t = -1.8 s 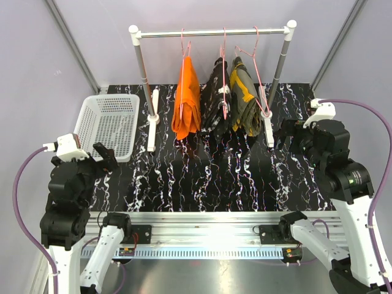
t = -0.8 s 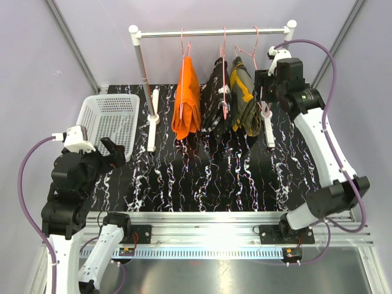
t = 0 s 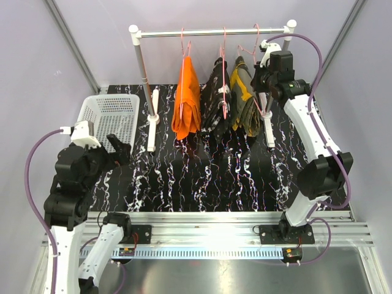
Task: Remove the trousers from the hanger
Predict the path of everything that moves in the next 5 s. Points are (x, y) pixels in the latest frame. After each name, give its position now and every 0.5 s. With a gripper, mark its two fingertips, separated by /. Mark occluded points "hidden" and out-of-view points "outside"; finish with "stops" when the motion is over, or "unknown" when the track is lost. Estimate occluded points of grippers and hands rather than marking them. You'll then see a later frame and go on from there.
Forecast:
olive and yellow camouflage trousers: (246, 99) (250, 97) (252, 90) (265, 117) (273, 135) (270, 133) (270, 128) (261, 127) (246, 115) (211, 95) (135, 86)
pink wire hanger: (254, 72) (258, 64) (266, 59) (282, 88) (293, 110) (293, 111) (291, 109) (283, 111) (274, 112) (271, 111) (271, 110)
robot's left gripper: (106, 149)/(130, 145) (122, 131)/(144, 129) (167, 105)/(189, 114) (238, 115)/(255, 138) (272, 129)/(284, 156) (277, 134)/(284, 149) (281, 134)/(284, 139) (268, 123)/(268, 124) (238, 93)/(239, 93) (177, 36)/(179, 36) (107, 34)/(108, 34)
robot's right gripper: (253, 84)/(253, 84) (257, 73)/(257, 73) (264, 69)/(264, 69) (284, 98)/(284, 98) (288, 120)/(288, 120) (284, 121)/(284, 121) (282, 119)/(282, 119) (279, 119)/(279, 119) (273, 124)/(273, 124) (274, 126)/(274, 126) (275, 123)/(275, 123)

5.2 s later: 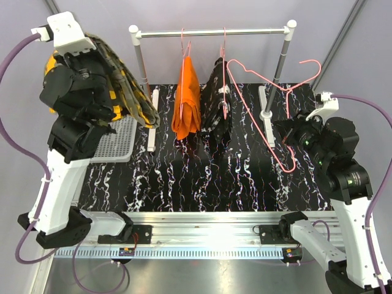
olive and yellow camouflage trousers: (104, 86) (84, 117) (87, 130) (96, 125) (116, 110) (116, 105) (77, 104) (105, 116) (112, 117) (113, 119) (114, 119)
pink wire hanger: (271, 110) (270, 109) (270, 108) (267, 109) (264, 110) (262, 111) (260, 108) (260, 109) (260, 109) (265, 106) (285, 89)
white plastic basket: (106, 127) (106, 127) (106, 127) (109, 122) (112, 119) stops
robot's left gripper: (88, 40)/(89, 39) (58, 91)/(59, 91) (67, 115)/(68, 115) (91, 93)/(92, 93) (110, 80)/(111, 80) (101, 81)/(101, 82) (66, 76)/(67, 76) (108, 95)/(108, 95) (97, 84)/(119, 81) (93, 98)/(110, 91) (109, 125)/(122, 117)
robot's right gripper: (276, 122)/(276, 122) (276, 120)/(276, 120) (273, 120)/(273, 120) (272, 123)/(272, 123) (269, 124)/(269, 124) (268, 124)/(268, 124) (265, 122)/(265, 122) (266, 124)/(266, 124) (266, 123)/(266, 123) (270, 119)/(270, 119) (289, 102)/(289, 102)

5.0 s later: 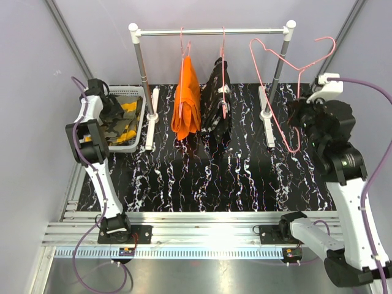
black and white patterned trousers: (217, 100) (217, 100) (217, 100) (217, 100) (217, 100) (217, 100) (217, 100) (219, 99) (220, 99) (225, 100) (230, 91)
pink wire hanger: (285, 89) (279, 75) (274, 66) (267, 70) (268, 72) (266, 72) (262, 69) (264, 70) (268, 71) (279, 64) (274, 69)
pink wire hanger: (224, 73) (224, 73) (224, 73) (224, 73) (224, 73) (224, 73) (225, 73) (226, 71) (228, 69) (230, 61) (241, 49)
robot's left gripper: (109, 125)/(122, 117) (93, 100)/(109, 87) (89, 122)/(108, 108) (90, 125)/(109, 112) (93, 124)/(114, 112) (94, 125)/(115, 114) (95, 127)/(116, 116) (97, 126)/(118, 116) (107, 124)/(130, 117) (127, 113)/(149, 112) (171, 103)/(192, 113)
robot's right gripper: (289, 102)/(289, 102) (287, 90)/(287, 90) (278, 70)/(278, 70) (267, 75)/(279, 73) (254, 70)/(278, 69) (214, 85)/(233, 84) (224, 90)/(226, 90) (228, 89)/(230, 88) (228, 85)/(229, 85) (231, 74)/(231, 74) (237, 64)/(238, 64)

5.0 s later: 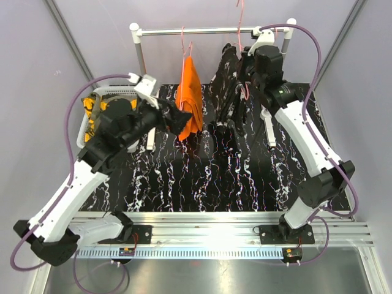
black and white patterned trousers: (230, 91) (242, 102) (248, 107) (250, 111) (252, 113) (241, 107) (221, 107) (207, 108) (231, 113) (241, 112) (241, 107)
pink wire hanger: (274, 69) (269, 70) stops
pink wire hanger: (241, 49) (258, 62) (264, 73) (263, 77) (263, 79) (258, 80) (246, 86) (238, 91) (259, 87) (261, 85) (264, 80)
robot's left gripper: (171, 103)/(192, 113) (227, 103)/(245, 126) (245, 101)/(262, 122) (250, 104)/(267, 128) (258, 112)/(261, 116) (246, 108)/(247, 108) (225, 106)/(226, 106) (224, 108)/(225, 109) (236, 117)/(246, 132) (247, 118)/(263, 137) (246, 113)/(264, 130)
robot's right gripper: (237, 64)/(238, 64) (256, 77)/(256, 77) (265, 92)/(265, 92) (262, 95)/(263, 95) (260, 97)/(260, 97) (260, 100)/(260, 100) (252, 109)/(252, 109) (253, 105)/(254, 105) (263, 105)/(264, 105) (262, 102)/(263, 102) (266, 98)/(267, 97)

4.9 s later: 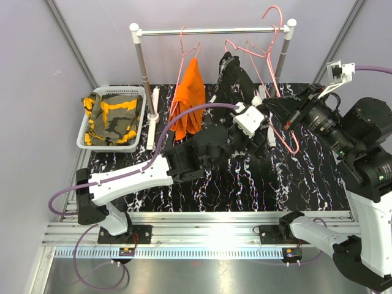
black and white patterned trousers: (241, 108) (243, 105) (241, 104) (239, 98) (226, 100) (235, 108) (243, 109) (245, 104) (243, 104) (241, 109) (246, 102)
pink wire hanger: (263, 81) (265, 76) (265, 77) (262, 75) (258, 86) (260, 82) (264, 77) (267, 74) (267, 74) (263, 75) (270, 68)
robot's left gripper: (247, 113)/(264, 129) (240, 118)/(259, 136) (243, 111)/(261, 125) (244, 104)/(245, 104) (231, 97)/(232, 97) (234, 107)/(235, 108) (244, 118)/(250, 124) (250, 107)/(263, 117) (248, 104)/(261, 112) (237, 110)/(250, 118) (226, 131)/(246, 148)
robot's right gripper: (266, 99)/(266, 99) (266, 92)/(266, 92) (266, 95)/(266, 95) (263, 94)/(264, 94) (265, 112)/(265, 112) (270, 93)/(270, 93) (265, 93)/(266, 93) (266, 91)/(267, 91) (268, 91)/(268, 90) (265, 90)/(266, 89) (270, 84)/(270, 84)

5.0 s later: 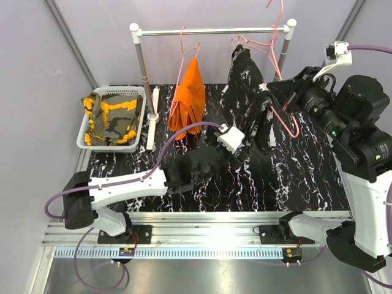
black and white patterned trousers: (247, 101) (245, 99) (245, 99) (241, 102) (237, 105) (232, 106) (220, 98) (156, 70) (87, 103) (107, 121) (110, 122)
pink wire hanger: (270, 67) (271, 67) (271, 67) (266, 70) (260, 73) (254, 80) (253, 104) (258, 108) (263, 103) (267, 107) (268, 104)
robot's left gripper: (224, 131)/(245, 147) (224, 130)/(244, 144) (223, 124)/(243, 136) (228, 106)/(252, 114) (236, 98)/(252, 103) (240, 98)/(241, 98) (216, 52)/(217, 52) (126, 13)/(127, 12) (63, 67)/(64, 67) (96, 96)/(97, 96) (110, 100)/(123, 101)
robot's right gripper: (270, 83)/(271, 83) (273, 82)/(273, 82) (272, 83)/(272, 83) (266, 88)/(266, 88) (261, 89)/(262, 89) (256, 94)/(256, 94) (256, 117)/(257, 117) (264, 119)/(264, 119) (270, 116)/(270, 116) (274, 120)/(274, 120) (275, 120)/(276, 120)

